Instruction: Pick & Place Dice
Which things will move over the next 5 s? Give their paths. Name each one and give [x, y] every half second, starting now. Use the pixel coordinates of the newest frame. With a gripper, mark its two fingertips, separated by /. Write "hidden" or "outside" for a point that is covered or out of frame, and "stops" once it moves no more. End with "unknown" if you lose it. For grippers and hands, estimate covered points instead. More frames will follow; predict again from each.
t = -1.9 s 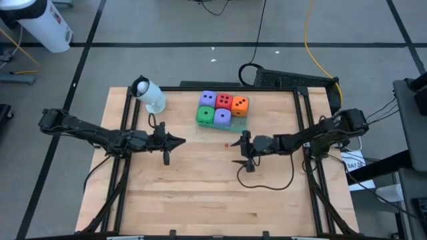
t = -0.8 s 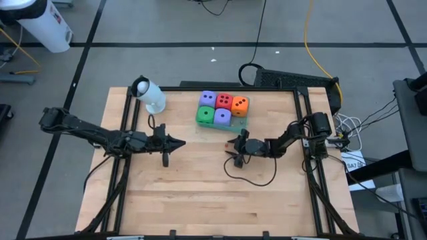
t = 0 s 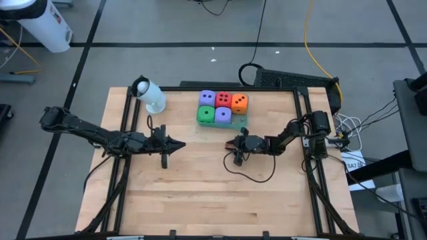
small red die: [227, 145] [226, 141] [237, 122] [242, 119] stops
robot's left gripper: [186, 144]/[186, 144] [186, 145]/[186, 146] [186, 145]/[186, 145] [186, 145]/[186, 145] [193, 134]/[193, 134] [222, 120]/[222, 120] [237, 118]/[237, 118] [237, 114]/[237, 114] [232, 112]/[232, 112] [198, 119]/[198, 119] [173, 121]/[173, 121]
robot's right gripper: [225, 147]/[226, 143] [224, 144]/[224, 142] [239, 117]/[240, 115] [236, 122]/[240, 112] [236, 120]/[241, 110] [236, 120]/[241, 109] [236, 119]/[241, 108] [236, 117]/[241, 106] [237, 117]/[242, 106] [239, 124]/[242, 112] [244, 123]/[244, 122]

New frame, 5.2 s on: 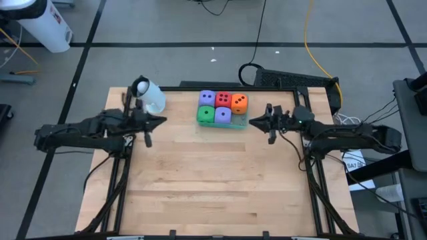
robot's left gripper: [168, 118]/[168, 118] [161, 115]/[161, 115] [147, 110]/[147, 110] [155, 119]/[155, 119] [163, 128]/[163, 128] [167, 132]/[167, 132] stops
robot's right gripper: [248, 121]/[248, 120] [258, 122]/[258, 122] [264, 128]/[264, 128] [268, 133]/[268, 133] [268, 130]/[268, 130] stops

